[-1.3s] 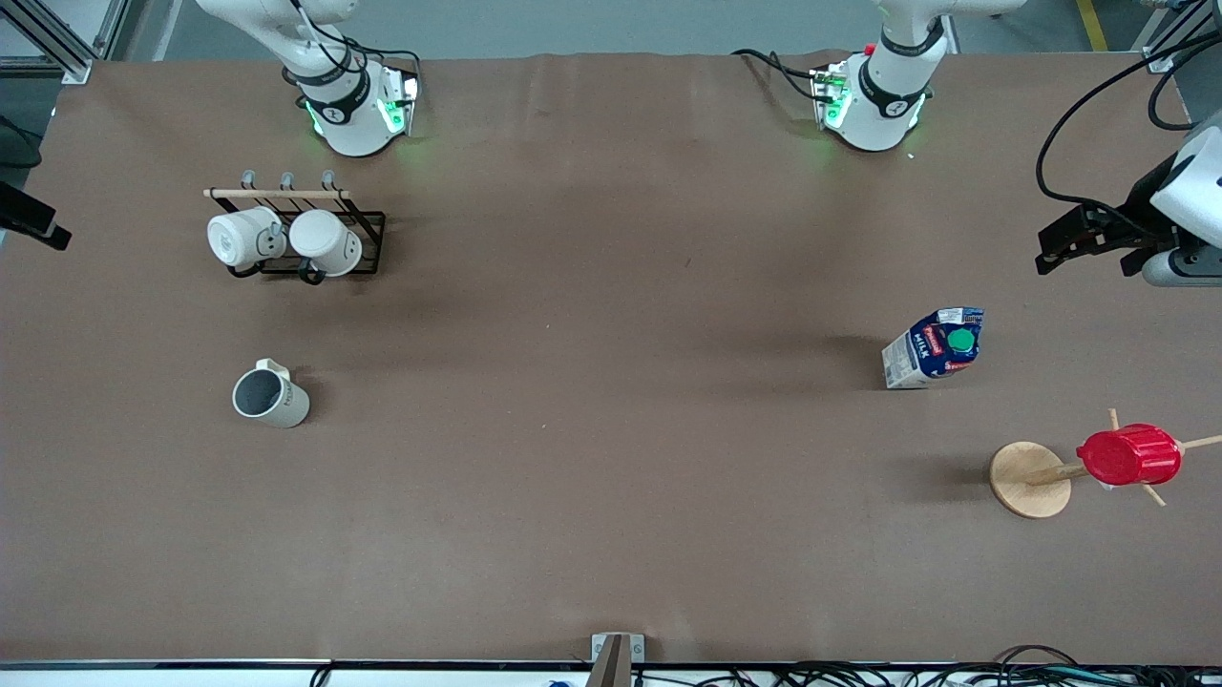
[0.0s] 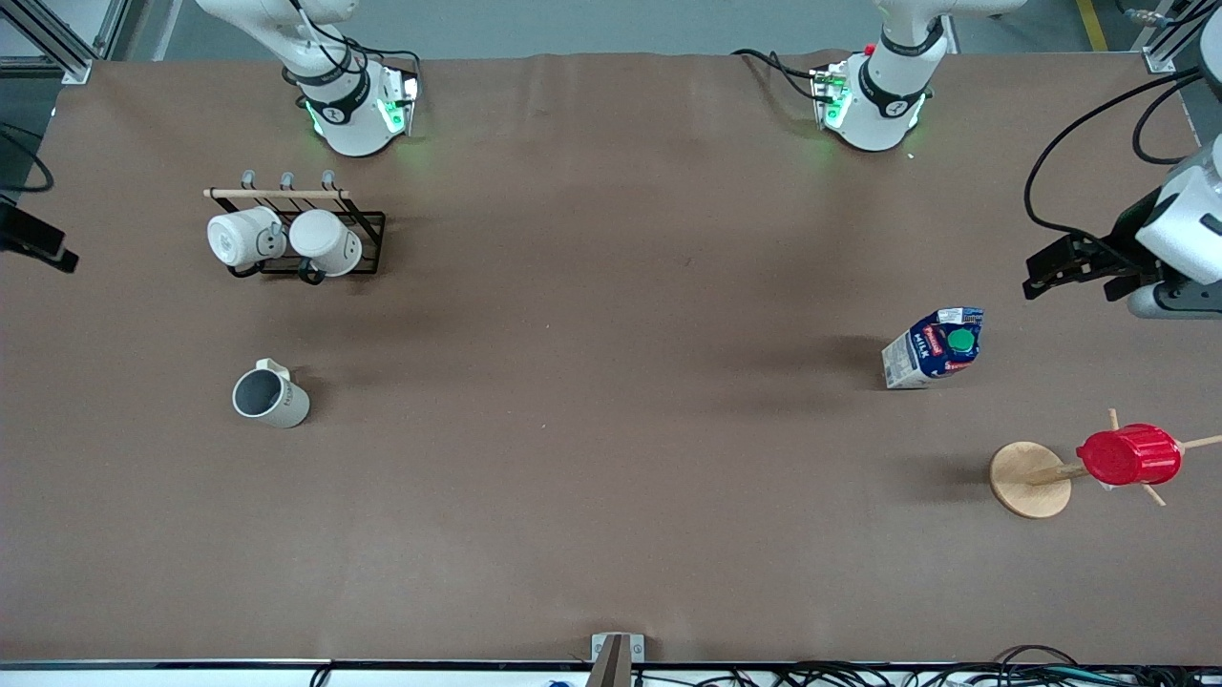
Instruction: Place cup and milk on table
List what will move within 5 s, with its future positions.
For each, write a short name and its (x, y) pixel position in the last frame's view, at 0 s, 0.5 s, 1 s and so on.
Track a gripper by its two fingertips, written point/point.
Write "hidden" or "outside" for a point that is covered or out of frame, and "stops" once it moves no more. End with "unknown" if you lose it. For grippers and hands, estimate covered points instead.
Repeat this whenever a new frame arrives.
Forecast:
grey mug: (269, 395) (269, 395) (269, 395) (269, 395) (271, 395) (326, 400) (500, 383) (602, 365) (634, 354) stops
blue and white milk carton: (932, 349) (932, 349) (932, 349) (932, 349) (932, 349) (932, 349) (932, 349) (928, 346) (897, 358) (797, 362) (739, 355)
robot's left gripper: (1027, 295)/(1102, 296) (994, 337)/(1062, 337) (961, 351)/(1022, 351) (931, 360)/(988, 361) (926, 355)/(982, 356) (931, 353)/(983, 354) (935, 347)/(979, 348) (949, 344)/(971, 345) (925, 355)/(946, 356) (811, 358)/(830, 360) (741, 346)/(760, 347)
robot's right gripper: outside/(76, 268) (120, 360)/(183, 361) (185, 403)/(241, 398) (208, 407)/(257, 400) (241, 408)/(259, 405) (290, 406)/(292, 406) (469, 391)/(472, 391) (583, 369)/(585, 369) (611, 356)/(613, 356) (605, 361)/(630, 358) (466, 367)/(528, 378)

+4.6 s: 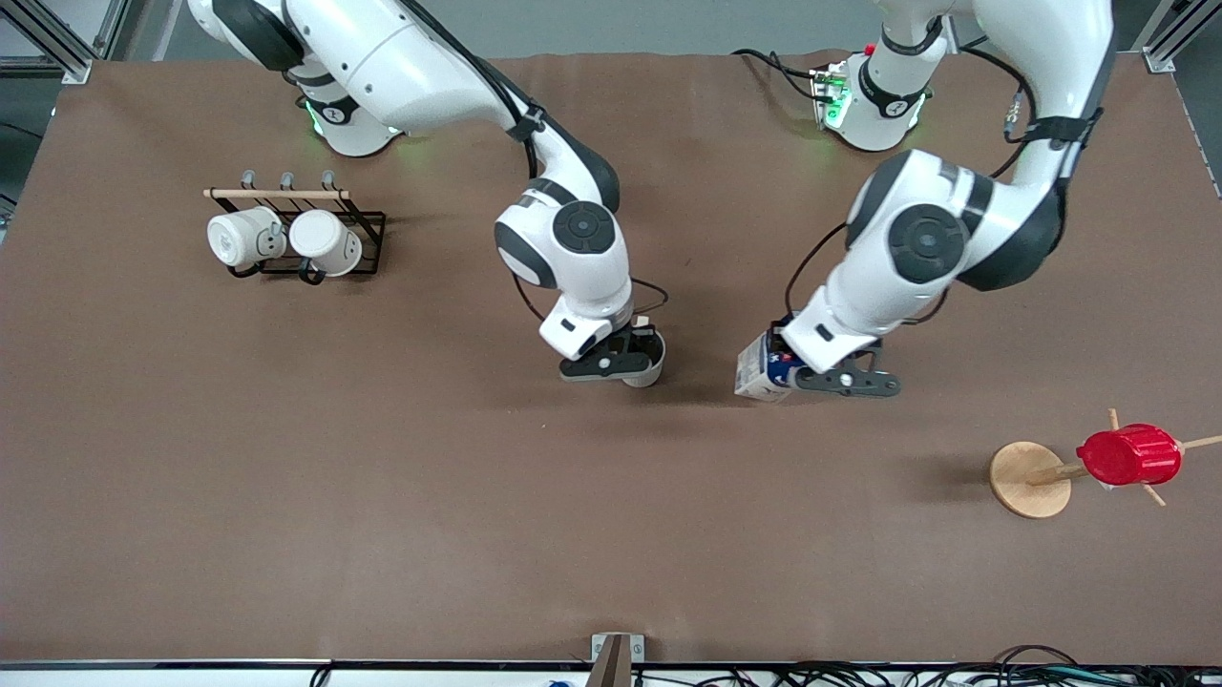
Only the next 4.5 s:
blue and white milk carton: (769, 363) (728, 353) (710, 347) stops
robot's left gripper: (791, 355)/(810, 357) (732, 343)/(750, 344) (717, 341)/(735, 341) (708, 335)/(727, 335) (708, 334)/(727, 334) (686, 341)/(744, 342) (759, 345)/(827, 341) (961, 297)/(1036, 302) (1018, 253)/(1096, 258) (1001, 258)/(1079, 265)
robot's right gripper: (595, 367)/(632, 364) (402, 358)/(467, 376) (202, 316)/(274, 344) (50, 237)/(129, 262) (16, 235)/(94, 257) outside/(77, 255) stops

